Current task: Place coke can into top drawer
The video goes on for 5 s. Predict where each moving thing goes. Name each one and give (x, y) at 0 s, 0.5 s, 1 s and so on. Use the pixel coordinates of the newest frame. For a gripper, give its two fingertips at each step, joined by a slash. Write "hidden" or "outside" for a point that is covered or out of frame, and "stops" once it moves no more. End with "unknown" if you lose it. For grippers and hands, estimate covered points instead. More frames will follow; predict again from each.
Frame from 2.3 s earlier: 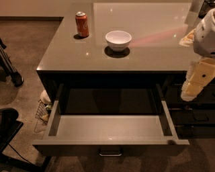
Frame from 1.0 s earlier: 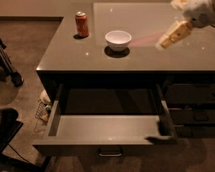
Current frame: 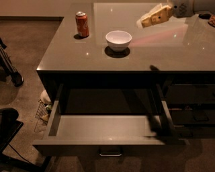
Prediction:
red coke can: (82, 25) (82, 25) (82, 25) (82, 25) (82, 25) (82, 25) (80, 25) (78, 24) (76, 23) (83, 13) (96, 1)
robot gripper: (138, 26)/(141, 18) (123, 27)/(131, 17) (96, 28)/(118, 7) (88, 28)/(105, 12) (79, 28)/(93, 16) (73, 26)/(83, 19) (73, 20)/(80, 15) (71, 19)/(78, 14) (69, 18)/(76, 13) (71, 13)/(77, 7) outside

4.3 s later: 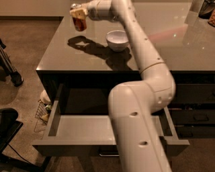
red coke can: (78, 17) (92, 5) (99, 7) (99, 24) (93, 56) (92, 61) (91, 80) (88, 99) (84, 106) (81, 110) (81, 110)
robot gripper: (71, 13)/(77, 7) outside outside (92, 15)/(97, 10) (86, 51)/(92, 42) (85, 57)/(92, 48) (84, 78)/(90, 66) (81, 100)/(86, 87) (77, 108)/(82, 95) (74, 112)/(80, 100) (75, 113)/(82, 101)

